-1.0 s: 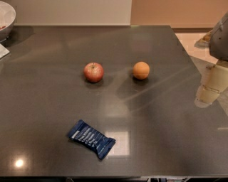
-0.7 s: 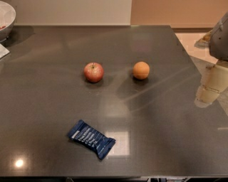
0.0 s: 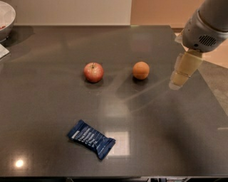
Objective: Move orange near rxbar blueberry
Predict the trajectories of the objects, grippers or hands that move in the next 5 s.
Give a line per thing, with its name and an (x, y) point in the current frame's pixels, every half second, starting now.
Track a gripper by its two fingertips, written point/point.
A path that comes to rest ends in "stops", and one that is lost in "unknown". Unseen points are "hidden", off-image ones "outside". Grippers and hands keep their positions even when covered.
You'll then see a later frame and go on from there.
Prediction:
orange: (141, 70) (141, 70) (141, 70) (141, 70) (141, 70) (141, 70) (141, 71) (141, 73) (137, 77) (129, 89) (119, 101)
robot gripper: (174, 87)/(177, 40) (159, 78)/(166, 38) (151, 76)/(159, 42) (147, 80)/(155, 48) (142, 82)/(150, 53) (140, 80)/(145, 61) (139, 79)/(143, 65) (139, 81)/(142, 68) (137, 87)/(139, 72) (130, 99)/(131, 82) (121, 112)/(120, 95)

